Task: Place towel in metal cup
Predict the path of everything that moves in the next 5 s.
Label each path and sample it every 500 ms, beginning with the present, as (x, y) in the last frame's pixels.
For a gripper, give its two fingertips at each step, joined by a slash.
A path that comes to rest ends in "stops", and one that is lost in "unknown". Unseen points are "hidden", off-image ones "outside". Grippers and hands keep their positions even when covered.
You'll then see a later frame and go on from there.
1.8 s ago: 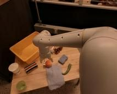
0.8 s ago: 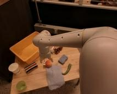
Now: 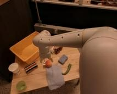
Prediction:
light blue towel: (55, 77) (55, 77) (55, 77) (55, 77) (55, 77) (55, 77) (55, 77) (55, 77) (55, 77) (55, 77) (48, 80)
robot's right gripper: (41, 61)/(52, 60) (41, 61)/(52, 60) (41, 61)/(52, 60) (45, 62)/(56, 62) (45, 65)/(57, 65) (46, 69)/(56, 68) (45, 72)/(55, 71) (45, 74)/(55, 73) (45, 75)/(55, 73) (47, 75)/(53, 75) (49, 75)/(50, 75)

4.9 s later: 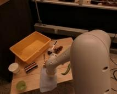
robot's right gripper: (49, 75)/(50, 75) (49, 74)/(50, 74) (45, 74)/(53, 74) (42, 73)/(54, 72) (41, 74)/(53, 72) (40, 74)/(53, 73) (41, 76)/(51, 74) (45, 76)/(47, 75) (45, 76)/(46, 76) (46, 76)/(47, 76) (48, 75)/(49, 76)

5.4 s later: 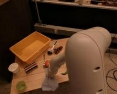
light blue towel: (50, 81) (53, 79) (58, 74) (63, 66) (71, 67) (71, 67) (74, 65) (81, 61) (87, 58) (91, 58) (90, 61)
robot's right gripper: (48, 75)/(49, 75) (50, 74)/(51, 74) (58, 67)/(58, 67) (64, 59)/(65, 60) (73, 60)/(73, 61) (73, 60)/(73, 61) (74, 59)/(75, 60) (82, 55)/(83, 55) (90, 52)/(90, 52) (94, 52)/(94, 53) (93, 55)/(93, 55)

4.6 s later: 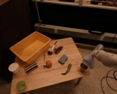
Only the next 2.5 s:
light blue towel: (92, 58) (89, 61) (88, 63) (86, 63) (85, 65) (85, 66)
robot's right gripper: (93, 53)/(94, 53) (92, 55)/(93, 56) (91, 56)/(91, 57) (89, 57)/(90, 58) (88, 59)/(88, 59) (88, 60)/(88, 60)

